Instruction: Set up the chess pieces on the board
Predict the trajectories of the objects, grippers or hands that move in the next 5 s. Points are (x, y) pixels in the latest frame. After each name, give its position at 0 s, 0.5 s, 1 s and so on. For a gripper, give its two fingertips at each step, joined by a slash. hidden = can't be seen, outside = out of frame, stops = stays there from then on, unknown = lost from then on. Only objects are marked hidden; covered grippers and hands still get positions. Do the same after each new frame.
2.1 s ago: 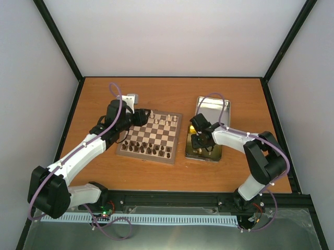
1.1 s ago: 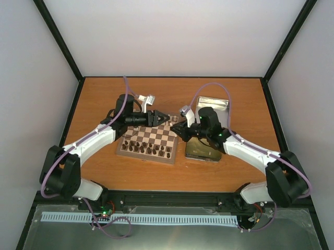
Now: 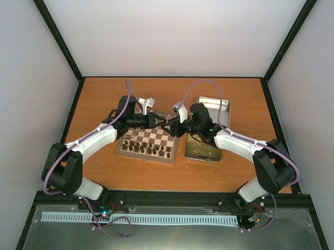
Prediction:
white chess piece: (168, 119) (165, 120) (167, 114) (167, 113) (167, 113) hidden hidden hidden hidden hidden hidden
left gripper: (166, 120)/(166, 122) (165, 113)/(164, 115) (164, 107)/(164, 110) (164, 105)/(164, 108) (162, 106)/(162, 109) (147, 109)/(147, 112) (132, 112)/(132, 115) (122, 116)/(123, 120) (121, 117)/(121, 121) (122, 117)/(122, 121) (124, 118)/(124, 121)
right gripper: (162, 125)/(162, 128) (168, 123)/(168, 125) (171, 116)/(171, 118) (171, 116)/(171, 118) (171, 117)/(170, 119) (167, 122)/(167, 124) (162, 128)/(164, 130) (151, 128)/(153, 131) (152, 130)/(154, 133) (155, 133)/(158, 135) (155, 132)/(158, 134)

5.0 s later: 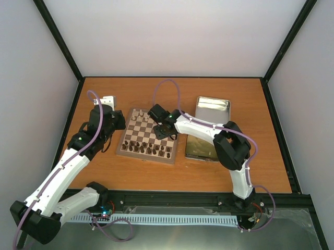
left gripper: (124, 118)/(124, 121) (124, 118)/(124, 121) (124, 118)/(124, 121) (124, 118)/(124, 121) (124, 118)/(125, 121) (132, 118)/(132, 121) (151, 115)/(150, 118) (159, 109)/(158, 112) (162, 107)/(161, 110) stops
right gripper: (156, 132)/(158, 134) (154, 132)/(157, 134) (149, 127)/(152, 129) (143, 122)/(146, 125) (143, 119)/(146, 122) (152, 115)/(153, 118) (177, 118)/(178, 123) (185, 124)/(186, 129) (185, 126)/(187, 131) stops

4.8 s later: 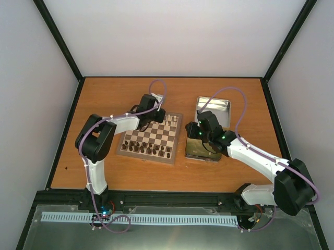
left gripper: (164, 113)/(163, 115) (164, 104)/(162, 108) (164, 95)/(161, 102) (160, 99)/(158, 105) (155, 106)/(155, 110) (154, 109)/(153, 112) (154, 110)/(153, 113) (154, 110)/(153, 113) (154, 110)/(153, 113) (154, 110)/(153, 113) (159, 110)/(158, 113)
right gripper: (185, 126)/(187, 131) (189, 126)/(190, 131) (192, 125)/(193, 131) (197, 131)/(199, 135) (202, 137)/(206, 139) (203, 138)/(207, 140) (202, 136)/(206, 138) (202, 137)/(207, 139) (200, 136)/(204, 139) (197, 140)/(201, 142) (197, 138)/(199, 140)

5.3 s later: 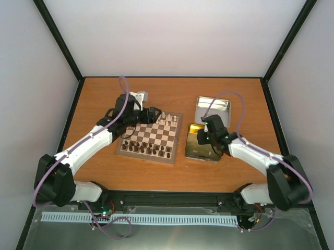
white chess piece: hidden (183, 126) (173, 126) (173, 126) hidden hidden hidden hidden hidden (147, 114) hidden
left gripper: (162, 110)/(161, 113) (171, 116)/(170, 118) (175, 122)/(174, 124) (167, 118)/(167, 120) (151, 109)/(151, 112) (148, 108)/(146, 110) (151, 110)/(149, 112) (150, 113)/(148, 114) (150, 109)/(147, 111) (148, 99)/(147, 104) (150, 104)/(149, 108)
right gripper: (197, 136)/(198, 139) (181, 129)/(182, 131) (172, 129)/(172, 131) (173, 129)/(173, 131) (176, 131)/(177, 133) (178, 132)/(179, 135) (178, 132)/(179, 135) (178, 133)/(179, 136) (186, 128)/(187, 132) (201, 134)/(203, 137) (202, 134)/(207, 138)

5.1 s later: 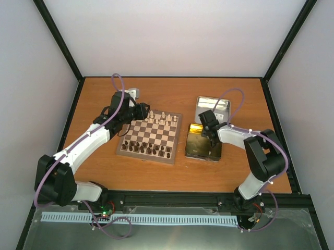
white chess piece: (210, 153) (208, 153) (207, 154) (206, 155) (206, 157) (207, 157) (204, 155) (186, 130) (178, 128) (170, 126) (171, 123)
left gripper: (150, 106)/(150, 109) (150, 106)/(150, 110) (150, 107)/(150, 110) (151, 107)/(150, 110) (151, 107)/(150, 110) (151, 107)/(150, 110) (152, 108)/(152, 111) (164, 119)/(163, 121) (170, 127)/(170, 129) (172, 130)/(172, 132) (173, 125)/(173, 128)
right gripper: (202, 134)/(207, 137) (201, 137)/(206, 140) (202, 139)/(206, 141) (202, 141)/(207, 143) (203, 142)/(207, 144) (203, 142)/(207, 143) (199, 135)/(202, 137) (191, 127)/(191, 129) (178, 123)/(178, 125) (168, 120)/(169, 122) (164, 113)/(164, 115)

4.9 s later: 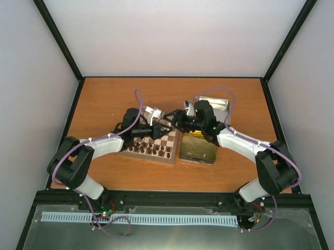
white chess piece: (170, 126) (171, 123) (171, 124) (170, 123) hidden hidden hidden hidden hidden (157, 115) (157, 115)
left gripper: (173, 128)/(173, 130) (173, 125)/(173, 127) (173, 126)/(173, 128) (164, 120)/(164, 123) (138, 109)/(140, 120) (127, 105)/(131, 121) (126, 105)/(130, 121) (126, 106)/(130, 122) (127, 106)/(131, 122) (131, 107)/(133, 122) (132, 107)/(134, 123)
right gripper: (163, 116)/(164, 118) (166, 115)/(166, 117) (168, 120)/(169, 122) (168, 115)/(169, 117) (161, 110)/(162, 112) (156, 112)/(157, 114) (155, 113)/(157, 115) (155, 113)/(157, 115) (156, 109)/(158, 113) (160, 100)/(162, 106) (161, 107)/(162, 112)

